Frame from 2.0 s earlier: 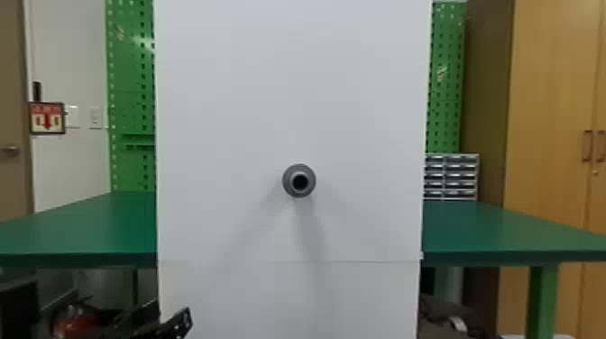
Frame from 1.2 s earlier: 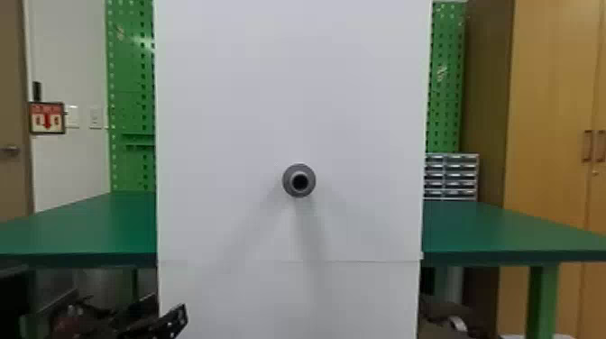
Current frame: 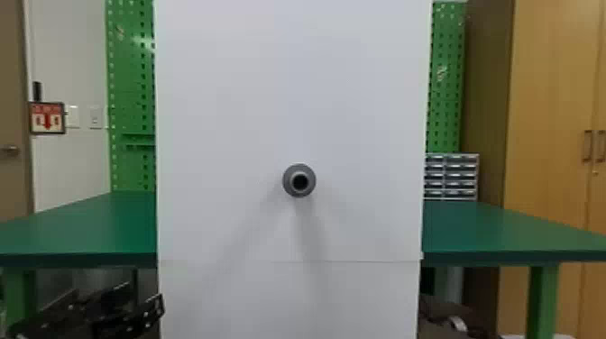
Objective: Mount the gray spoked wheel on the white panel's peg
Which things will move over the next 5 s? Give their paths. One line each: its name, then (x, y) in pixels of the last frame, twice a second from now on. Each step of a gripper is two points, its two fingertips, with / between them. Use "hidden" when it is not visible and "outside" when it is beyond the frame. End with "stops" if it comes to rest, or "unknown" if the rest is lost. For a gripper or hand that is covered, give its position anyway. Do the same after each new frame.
gray spoked wheel: hidden (327, 337) (317, 337) (306, 320) (305, 277) (304, 234) (297, 209) (293, 195) (292, 187) (297, 184) (305, 183)
robot's left gripper: (140, 279)/(168, 288) (138, 276)/(166, 285) (140, 275)/(167, 284) (143, 274)/(171, 283) (155, 271)/(183, 281) (167, 269)/(195, 280) (174, 268)/(201, 280) (165, 265)/(194, 277) stops
robot's right gripper: outside outside outside (383, 337)/(390, 337) (384, 280)/(392, 280) (383, 241)/(390, 242) (371, 221)/(378, 222) (366, 209)/(373, 210) (363, 205)/(370, 206) (369, 205)/(376, 207) (376, 204)/(382, 206)

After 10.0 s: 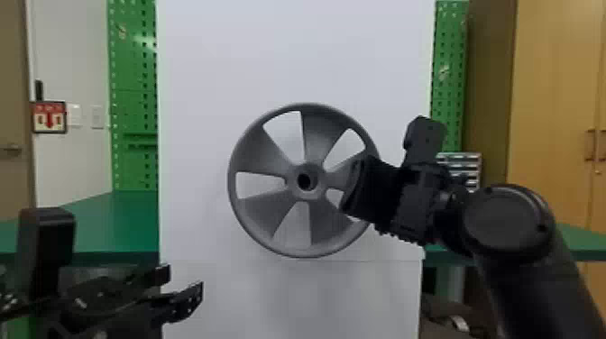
robot's right gripper: (370, 199)/(376, 201) (371, 201)/(377, 203) (361, 207)/(366, 209) (354, 211)/(360, 213) (357, 214)/(363, 215) (359, 217)/(365, 218) (357, 217)/(362, 219) (344, 215)/(373, 223) (332, 212)/(382, 228) (324, 206)/(376, 224) (316, 208)/(371, 227)

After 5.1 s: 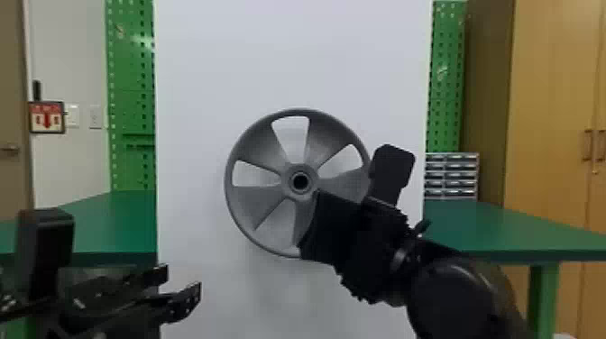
robot's left gripper: (175, 263)/(204, 277) (173, 261)/(202, 275) (173, 260)/(202, 274) (170, 259)/(199, 273) (168, 257)/(197, 270) (162, 258)/(192, 271) (158, 260)/(187, 272) (154, 261)/(184, 273) (148, 260)/(179, 272) stops
robot's right gripper: (317, 209)/(373, 228) (317, 223)/(377, 244) (305, 241)/(371, 259) (344, 287)/(409, 304) outside outside outside outside outside outside outside

